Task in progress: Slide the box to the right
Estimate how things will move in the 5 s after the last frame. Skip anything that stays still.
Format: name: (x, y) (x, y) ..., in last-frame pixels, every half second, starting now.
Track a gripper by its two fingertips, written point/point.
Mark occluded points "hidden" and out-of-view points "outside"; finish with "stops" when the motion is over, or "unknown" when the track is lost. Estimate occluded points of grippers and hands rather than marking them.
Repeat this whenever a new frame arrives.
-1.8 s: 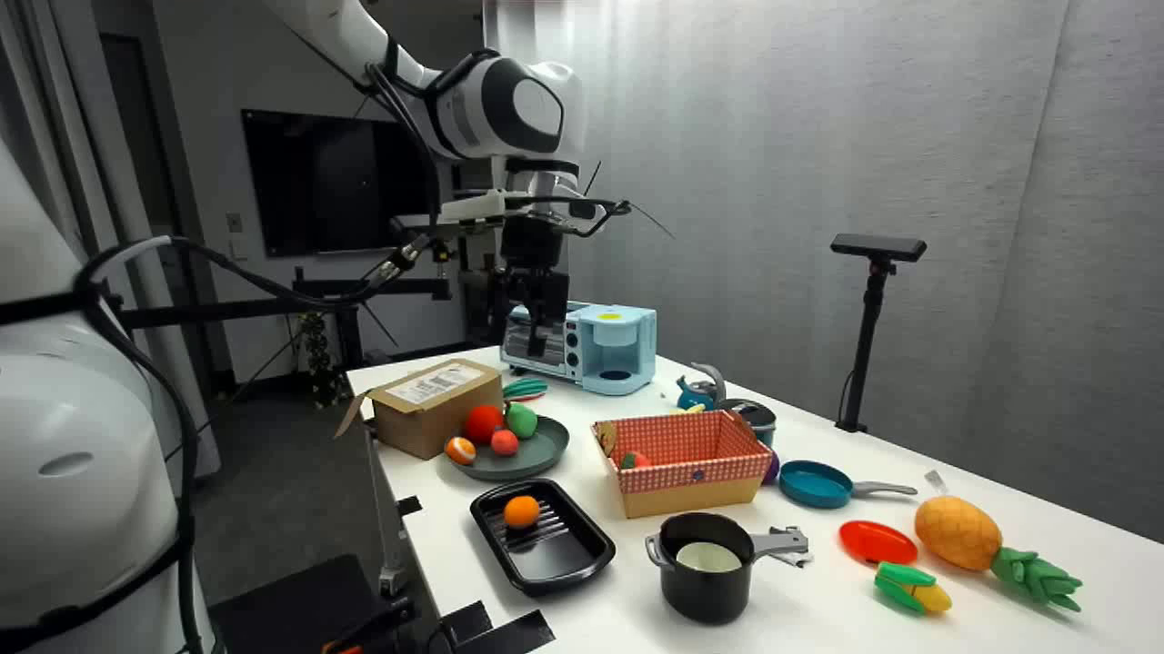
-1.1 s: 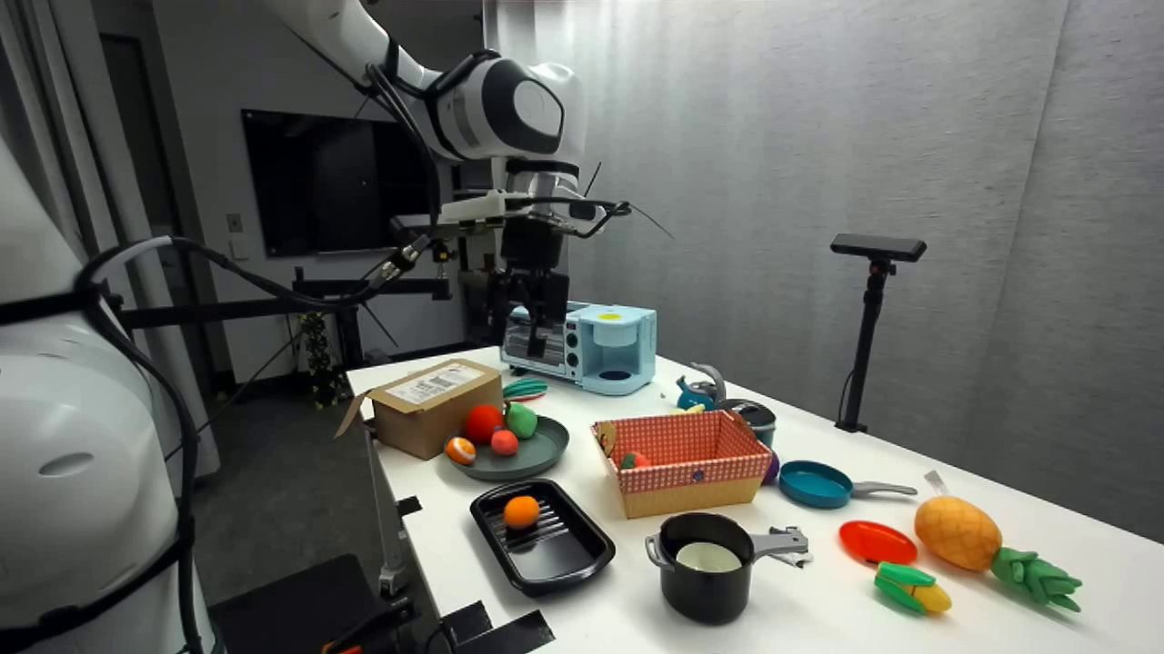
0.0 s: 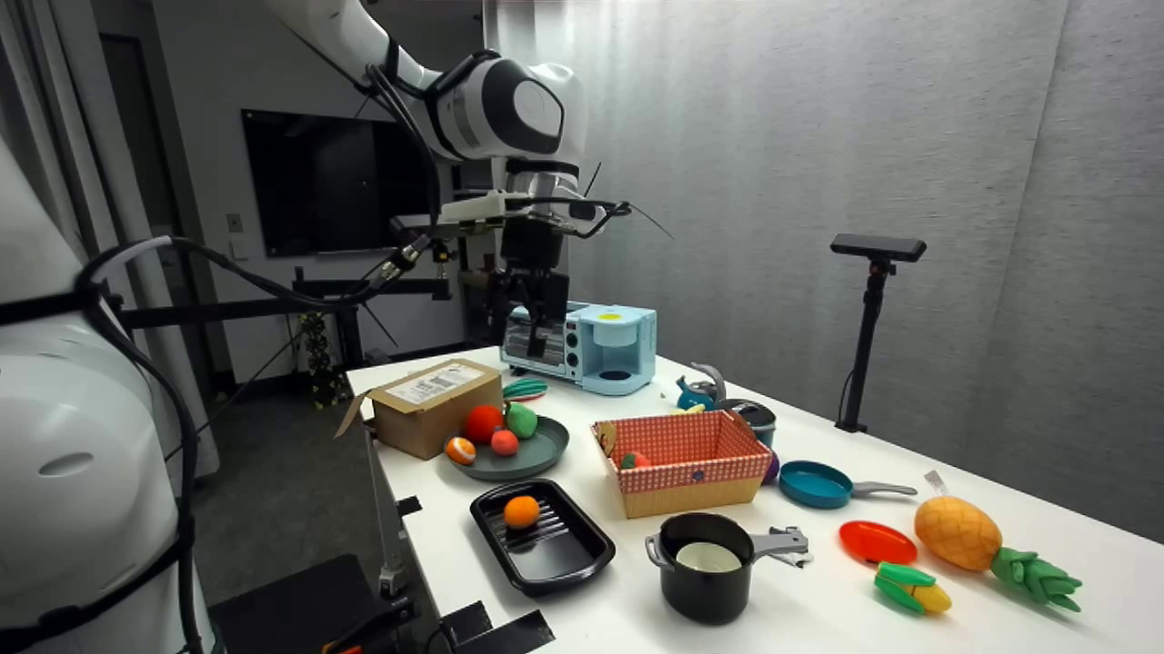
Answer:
gripper: (536, 356)/(499, 346) (536, 356)/(499, 346) (536, 356)/(499, 346) (540, 358)/(504, 347) (572, 350)/(534, 343) (604, 335)/(564, 330) (632, 351)/(593, 342) (666, 372)/(628, 359) (666, 404)/(629, 390) (668, 420)/(633, 403) (671, 435)/(638, 415)

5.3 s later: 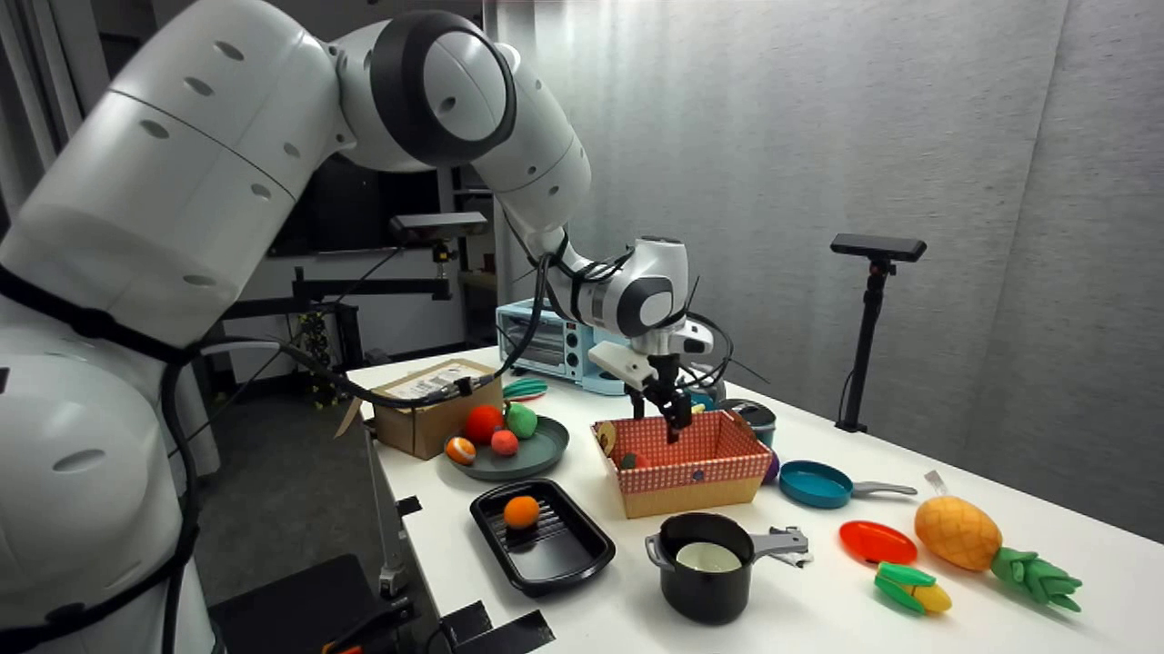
red checkered box: (682, 461) (682, 461) (682, 462) (680, 466) (678, 469) (674, 478) (679, 489) (692, 509) (709, 533) (720, 549) (720, 549)
black pot with gray handles: (709, 565) (709, 565) (709, 565) (709, 565) (709, 565) (709, 565) (716, 573) (744, 593) (783, 617) (809, 634) (809, 634)
gripper: (672, 442)/(641, 420) (670, 454)/(640, 431) (647, 486)/(619, 460) (633, 488)/(609, 461) (638, 494)/(616, 468) (653, 517)/(633, 487) (656, 528)/(639, 497) (654, 543)/(643, 510) (650, 567)/(648, 535) (627, 571)/(632, 543) (632, 554)/(629, 524)

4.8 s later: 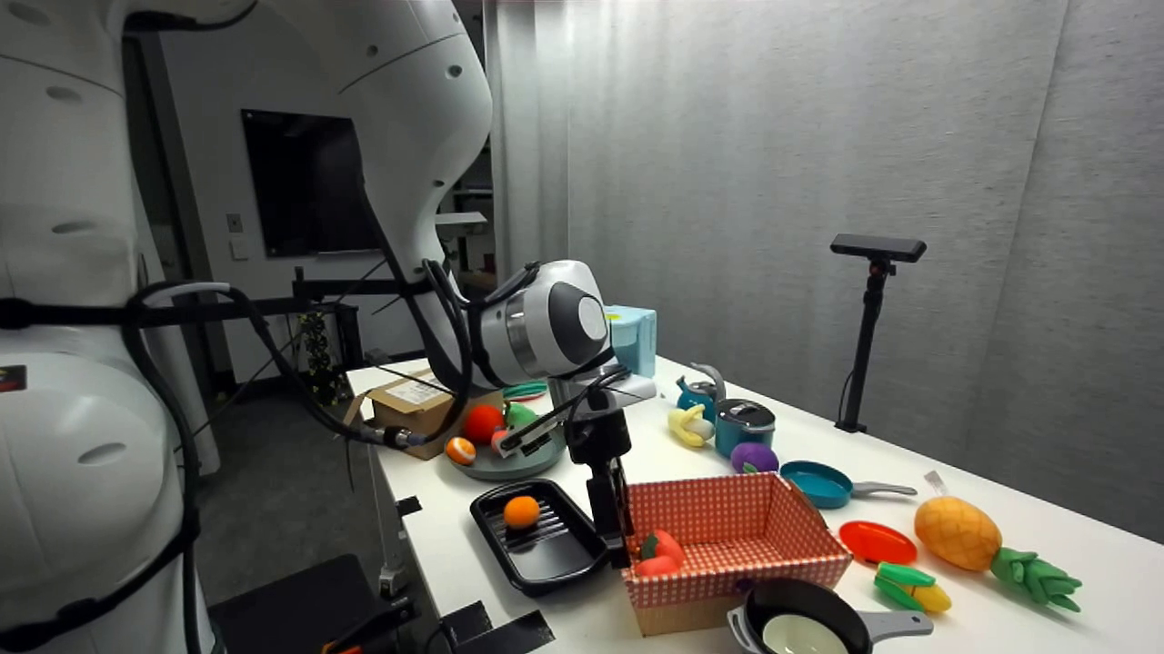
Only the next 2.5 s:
gripper: (623, 564)/(626, 535) (652, 543)/(639, 514) (660, 431)/(637, 415) (598, 313)/(570, 312) (584, 306)/(554, 306) unknown

